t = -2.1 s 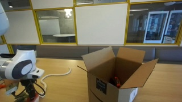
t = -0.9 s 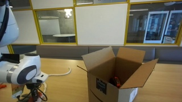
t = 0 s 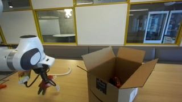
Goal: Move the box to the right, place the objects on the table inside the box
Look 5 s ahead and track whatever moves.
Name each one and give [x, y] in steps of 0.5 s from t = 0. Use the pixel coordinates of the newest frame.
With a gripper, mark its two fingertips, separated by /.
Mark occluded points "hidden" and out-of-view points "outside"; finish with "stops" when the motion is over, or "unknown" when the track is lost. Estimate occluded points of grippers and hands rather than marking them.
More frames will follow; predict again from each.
red plush radish with green leaves: [46, 84] [57, 61] [74, 48] [91, 37] [105, 49] [111, 62] hidden hidden hidden hidden hidden
gripper: [47, 83]/[46, 82] [58, 60]/[57, 59] [72, 42]/[71, 41] [92, 36]/[90, 35] [107, 49]/[105, 47] [113, 60]/[110, 56] [112, 61]/[105, 54] [101, 51]/[94, 46] [80, 52]/[74, 47] [66, 63]/[60, 58] [62, 71]/[56, 66]

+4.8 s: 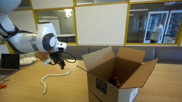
white rope: [51, 78] [51, 78] [51, 78] [51, 78] [51, 78] [51, 78] [51, 78] [52, 78] [52, 78] [55, 77] [64, 71]
gripper: [63, 69]/[57, 64] [60, 73]/[55, 68] [62, 78]/[56, 73] [59, 77]/[54, 73] [60, 77]/[55, 73] [65, 75]/[60, 71] [70, 74]/[66, 71] [72, 75]/[69, 73] [71, 74]/[70, 73] [73, 73]/[72, 72] [77, 58]/[77, 58]

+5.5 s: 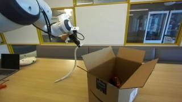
white rope: [73, 66] [76, 54] [78, 42] [82, 32] [85, 35] [89, 46] [95, 51] [97, 58] [96, 64] [96, 67] [95, 73]
gripper: [80, 47]/[79, 47] [80, 39]/[79, 39] [81, 22]/[81, 22] outside outside [98, 17]/[98, 16] [111, 23]/[110, 23] [119, 36]/[118, 36] [123, 49]/[122, 48] [123, 57]/[122, 56] [121, 75]/[121, 74]

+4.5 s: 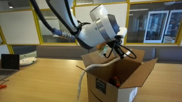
white rope: [96, 68] [95, 74] [92, 76] [91, 77] stops
gripper: [123, 58]/[122, 57] [121, 76]/[121, 75] [121, 85]/[118, 81] [119, 72]/[113, 64] [113, 55]/[106, 49] [91, 47]/[86, 42] [66, 59]/[63, 53] [65, 73]/[63, 65] [72, 84]/[69, 76] [81, 86]/[77, 78] [86, 85]/[83, 80]

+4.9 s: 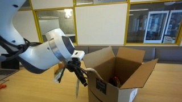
white rope: [91, 78] [91, 77] [85, 75] [79, 64] [87, 49] [95, 52] [103, 58] [111, 64] hidden hidden hidden
gripper: [86, 85]/[83, 80] [84, 83]/[83, 82] [80, 79]/[80, 78] [73, 64]/[73, 63] [83, 41]/[83, 40] [99, 28]/[98, 28] [104, 41]/[104, 41] [111, 57]/[111, 56] [115, 64]/[112, 59] [109, 62]/[104, 55] [93, 51]/[88, 45]

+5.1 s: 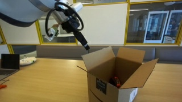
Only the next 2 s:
gripper: [88, 49]/[84, 44] [73, 53]/[65, 47] [51, 67]/[38, 60] [40, 78]/[23, 69] [40, 78]/[23, 70]

